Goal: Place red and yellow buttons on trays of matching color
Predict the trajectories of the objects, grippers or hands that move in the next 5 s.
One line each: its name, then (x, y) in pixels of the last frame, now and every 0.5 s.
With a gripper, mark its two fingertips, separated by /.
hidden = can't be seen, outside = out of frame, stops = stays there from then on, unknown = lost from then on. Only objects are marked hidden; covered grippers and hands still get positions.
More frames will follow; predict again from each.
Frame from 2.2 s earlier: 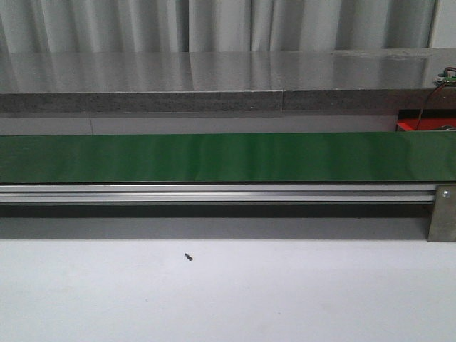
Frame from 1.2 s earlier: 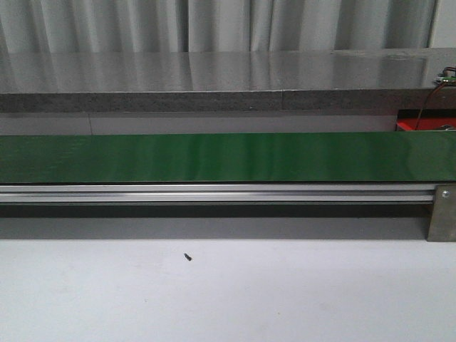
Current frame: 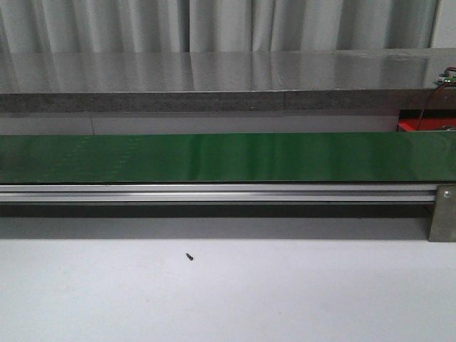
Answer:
red mushroom push button with yellow tab: hidden hidden (4, 133) (22, 132) (46, 132) (70, 132) (95, 131) (121, 131) (147, 131) (173, 130) (198, 130)

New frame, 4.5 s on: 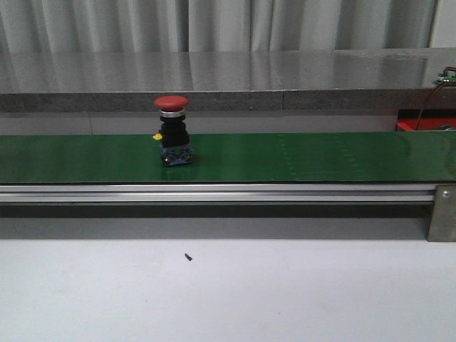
red mushroom push button with yellow tab: (173, 130) (198, 130) (224, 130) (251, 130) (280, 130) (310, 130) (337, 129) (364, 129) (391, 129) (414, 128) (423, 125)
red mushroom push button: hidden hidden hidden (2, 134) (16, 127) (41, 127) (65, 127) (89, 126) (115, 126) (141, 126) (167, 126)
robot's right gripper: outside outside outside outside outside outside outside outside (437, 69)/outside (408, 119)/(452, 119) (417, 97)/(444, 95)

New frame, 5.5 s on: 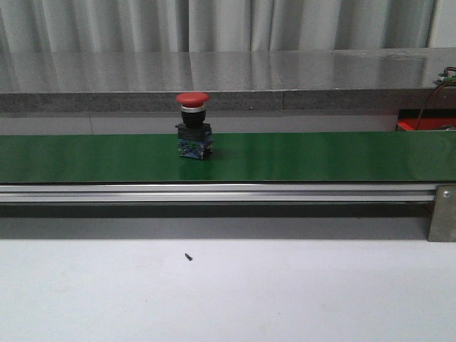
red mushroom push button: (194, 125) (219, 125) (245, 125) (270, 125) (298, 125) (326, 124) (361, 104) (401, 72) hidden hidden hidden
robot's right gripper: outside outside outside outside (415, 75)/(452, 80) (340, 70)/(374, 69) (334, 119)/(365, 115) (359, 89)/(379, 88) outside (447, 99)/outside (449, 130)/outside

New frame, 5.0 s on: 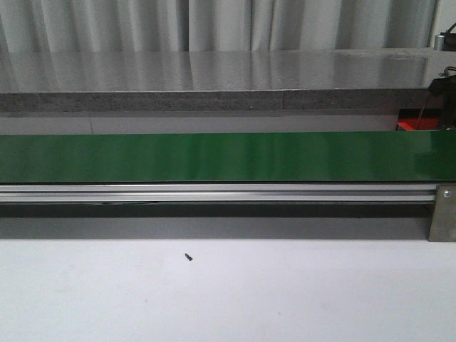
robot's right gripper: (449, 130)/outside outside (455, 12)/outside outside outside outside stops

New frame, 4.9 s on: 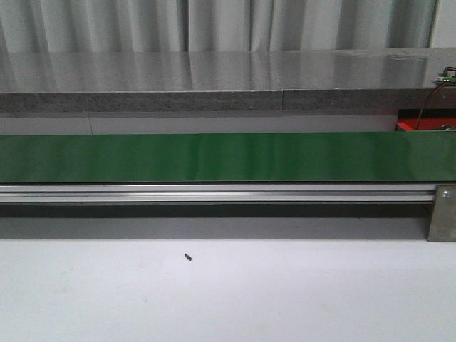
red mushroom push button: hidden hidden hidden hidden hidden hidden hidden hidden hidden (0, 138) (10, 131)

